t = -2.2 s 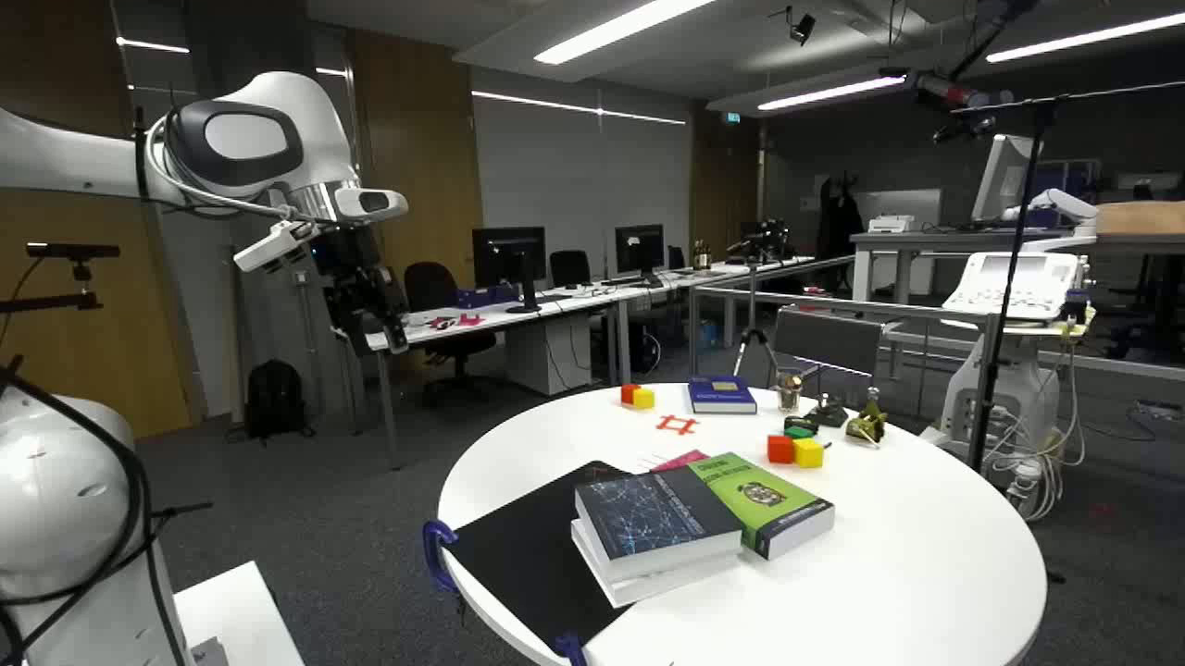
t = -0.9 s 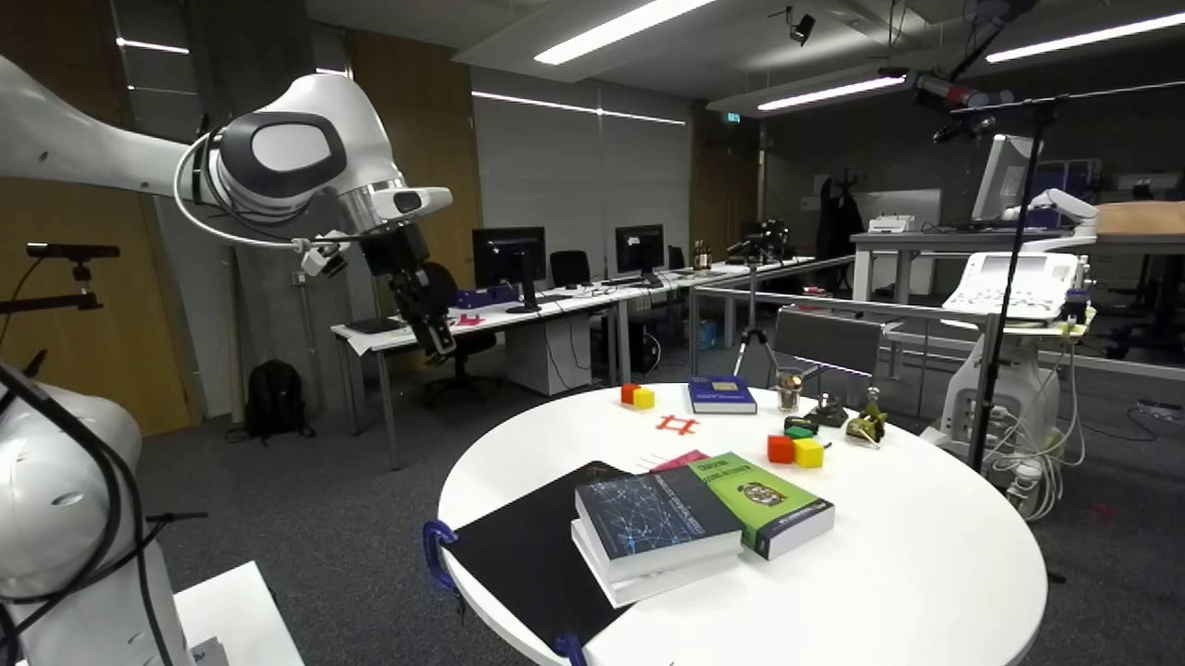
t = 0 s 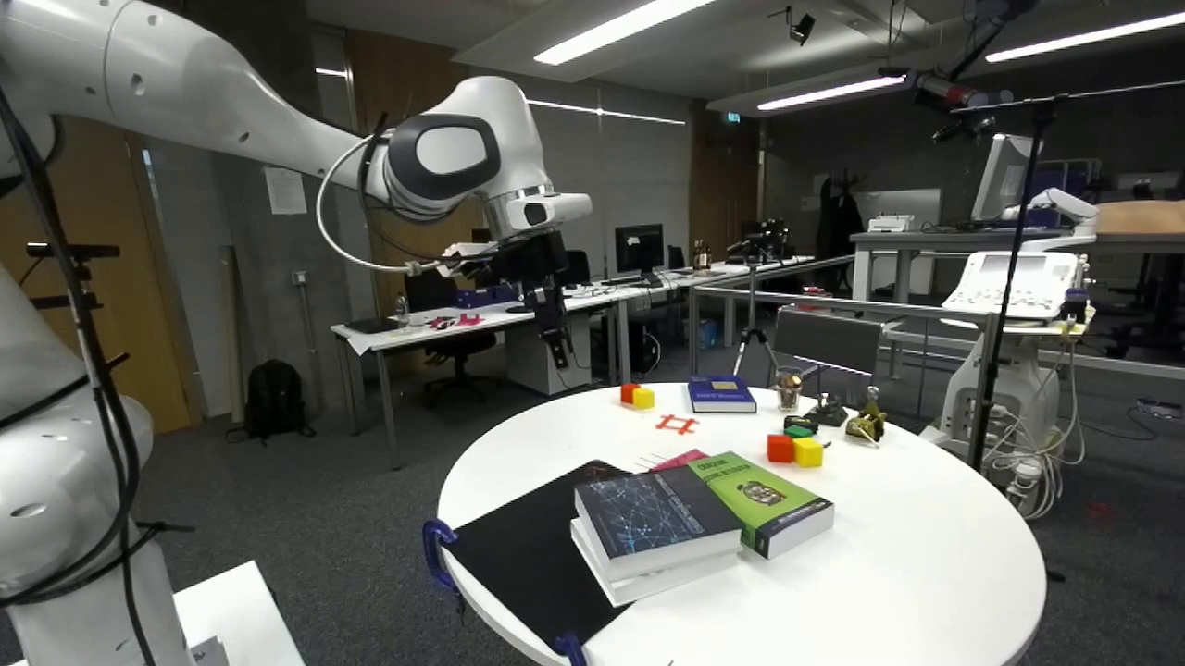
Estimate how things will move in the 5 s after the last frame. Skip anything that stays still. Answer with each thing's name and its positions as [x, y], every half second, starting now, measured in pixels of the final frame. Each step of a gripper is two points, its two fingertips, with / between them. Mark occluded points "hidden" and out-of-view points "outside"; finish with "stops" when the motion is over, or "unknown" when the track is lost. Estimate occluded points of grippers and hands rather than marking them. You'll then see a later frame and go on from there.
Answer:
gripper: [569, 371]/[570, 356] [619, 396]/[627, 376] [651, 441]/[664, 419] [665, 504]/[681, 480] [664, 528]/[679, 503] [660, 530]/[678, 506] [645, 537]/[684, 518] [666, 548]/[716, 537] [694, 564]/[747, 555] [714, 577]/[767, 568] [719, 582]/[771, 573]

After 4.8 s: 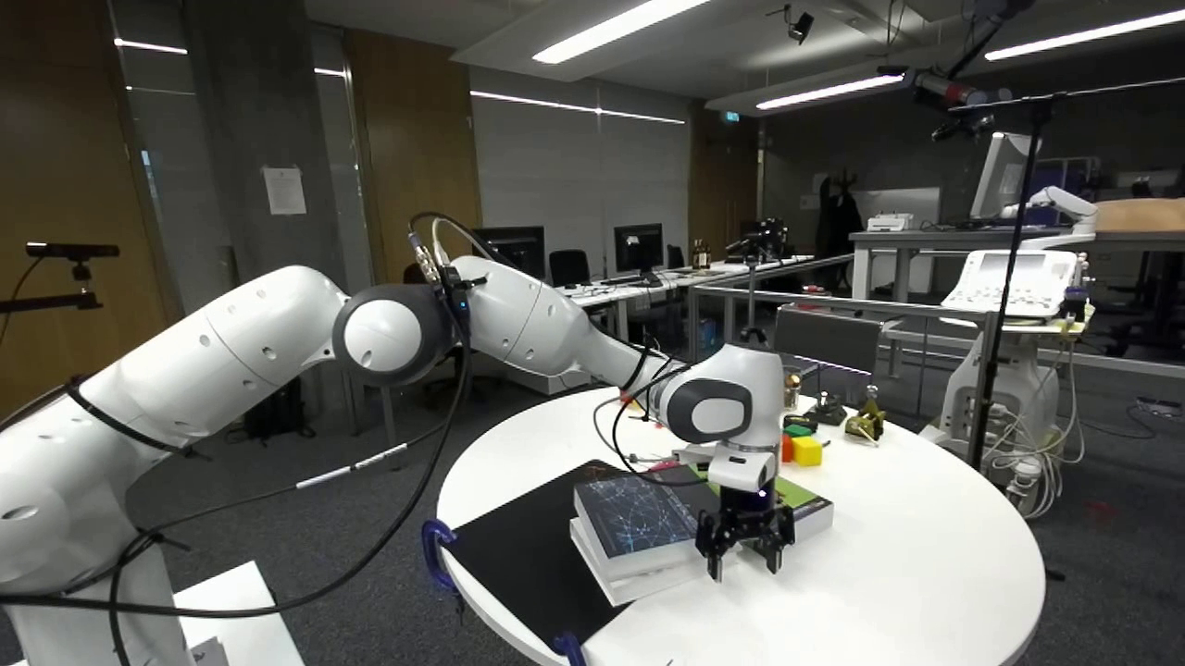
dark blue book with network pattern: [655, 518] [655, 518] [655, 518] [652, 517] [648, 516] [643, 515] [639, 514] [636, 514] [633, 514] [628, 514] [622, 514]
thick book with white edges: [652, 546] [652, 546] [652, 546] [651, 546] [649, 545] [646, 545] [643, 544] [640, 543] [637, 541] [632, 540] [628, 538]
gripper: [720, 582]/[772, 573] [711, 581]/[761, 573] [697, 581]/[746, 574] [692, 577]/[739, 570] [689, 572]/[735, 565] [680, 574]/[726, 568] [674, 580]/[715, 572] [676, 582]/[715, 571] [678, 579]/[714, 566] [677, 569]/[708, 554] [675, 561]/[701, 543]

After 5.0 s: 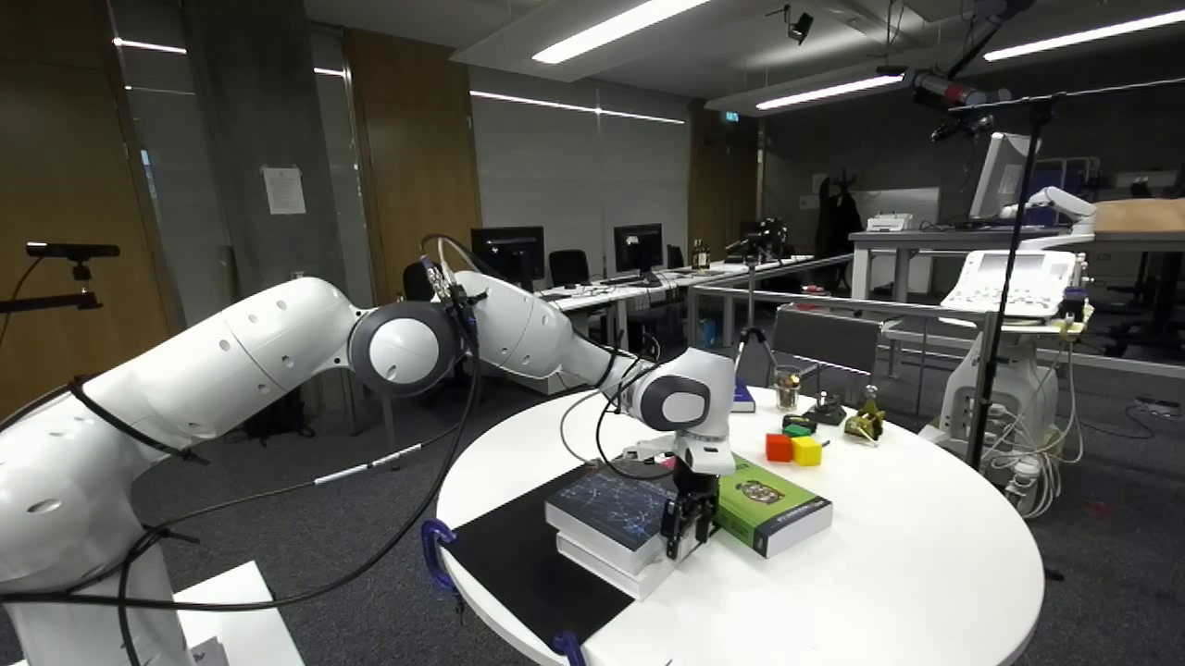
dark blue book with network pattern: [622, 514] [617, 510] [612, 506] [606, 503] [601, 500] stops
thick book with white edges: [628, 538] [624, 536] [620, 533] [615, 530] [607, 526] stops
gripper: [675, 561]/[701, 543] [674, 563]/[698, 544] [671, 566]/[695, 545] [659, 560]/[683, 538] [639, 552]/[668, 533] [625, 546]/[657, 529] [618, 544]/[651, 527] [631, 537]/[660, 520] [629, 488]/[655, 472] [640, 440]/[649, 427] [655, 439]/[643, 428]

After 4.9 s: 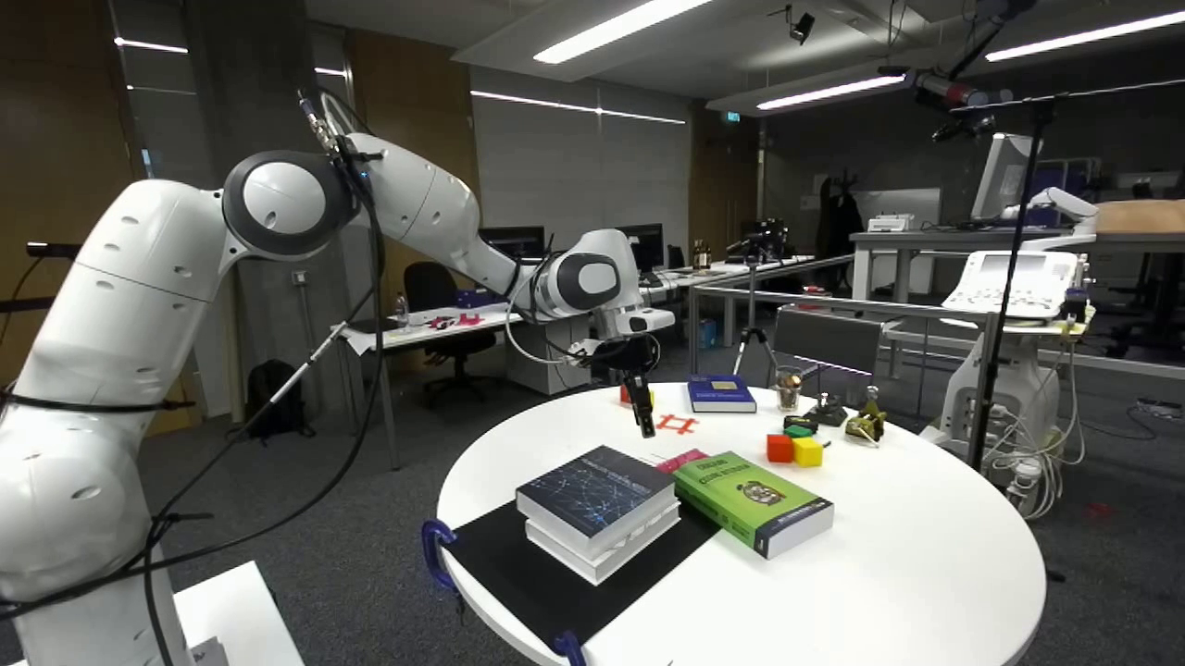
gripper: [652, 436]/[644, 425] [656, 440]/[643, 428] [660, 438]/[646, 426] [654, 438]/[638, 421] [661, 452]/[634, 437] [675, 454]/[645, 439] [676, 461]/[644, 447] [680, 471]/[646, 457] [679, 477]/[645, 464] stops

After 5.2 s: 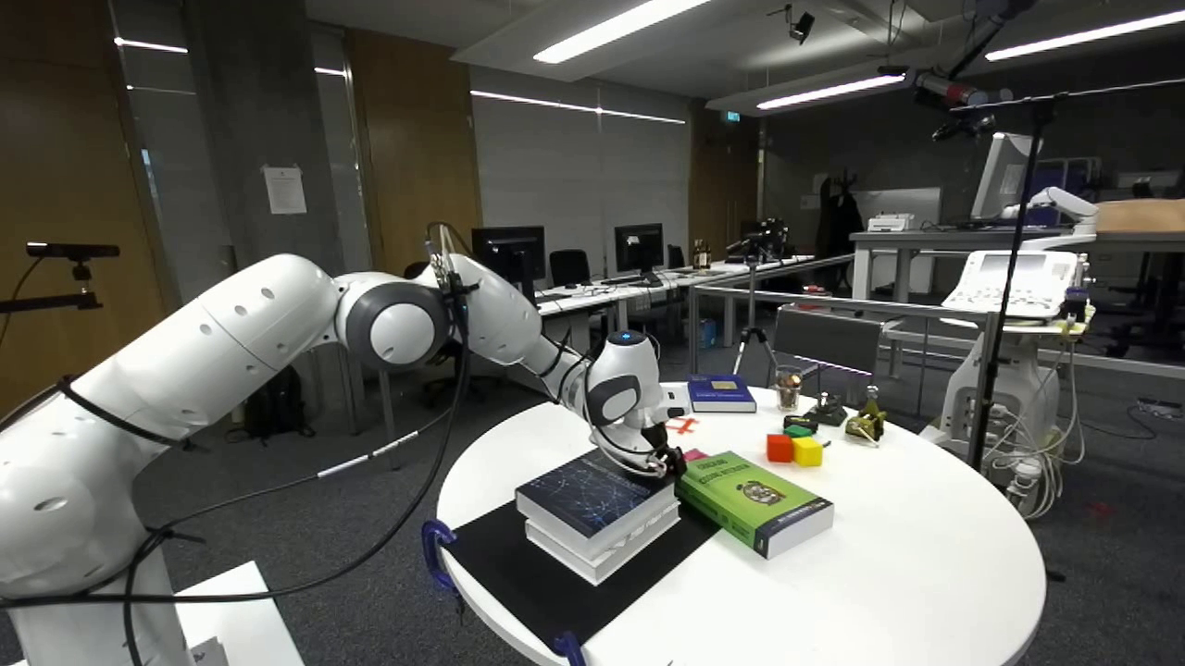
dark blue book with network pattern: [596, 498] [592, 502] [587, 505] [587, 505] [587, 505] [587, 505] [585, 505] [582, 507] [574, 509] [567, 513] [565, 514]
gripper: [675, 486]/[643, 470] [672, 491]/[640, 475] [668, 495]/[635, 479] [667, 492]/[634, 477] [672, 488]/[640, 473] [673, 498]/[640, 482] [673, 500]/[640, 484] [671, 502]/[638, 487] [665, 504]/[632, 490] [655, 508]/[622, 494] [653, 505]/[619, 491]

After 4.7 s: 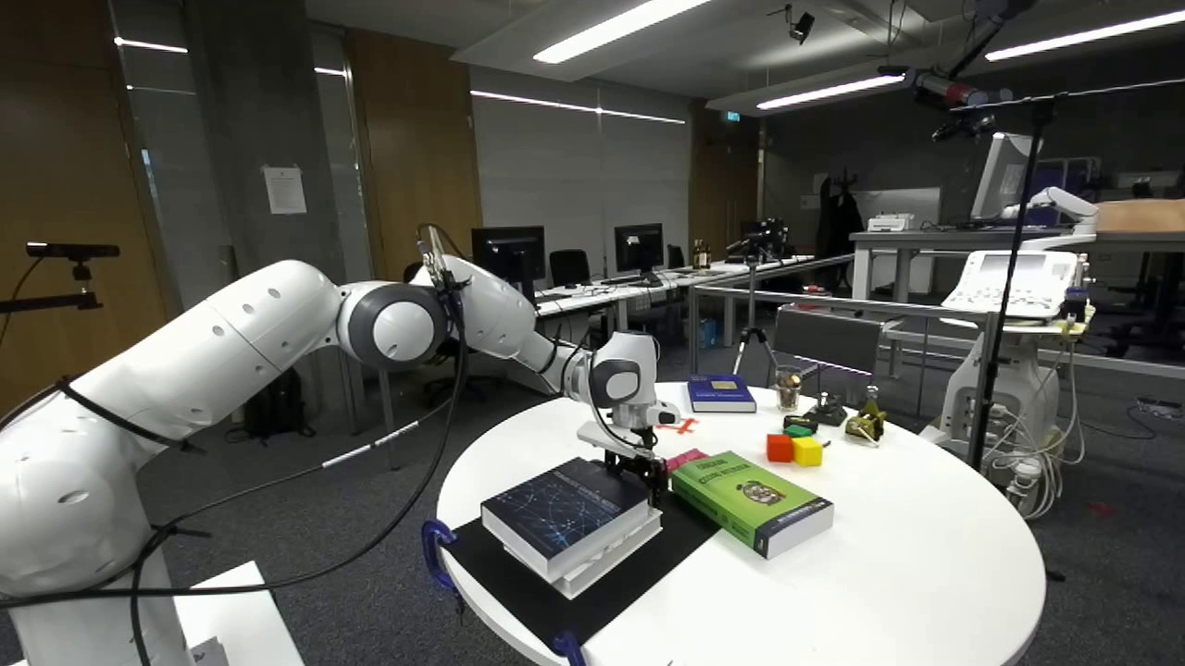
gripper: [654, 508]/[620, 495] [653, 486]/[620, 474] [642, 421]/[618, 408] [617, 388]/[600, 375] [586, 394]/[576, 384] [546, 390]/[536, 386] [529, 381]/[522, 377] [522, 394]/[516, 389] [481, 441]/[471, 432] [479, 491]/[462, 477] [487, 535]/[471, 513]

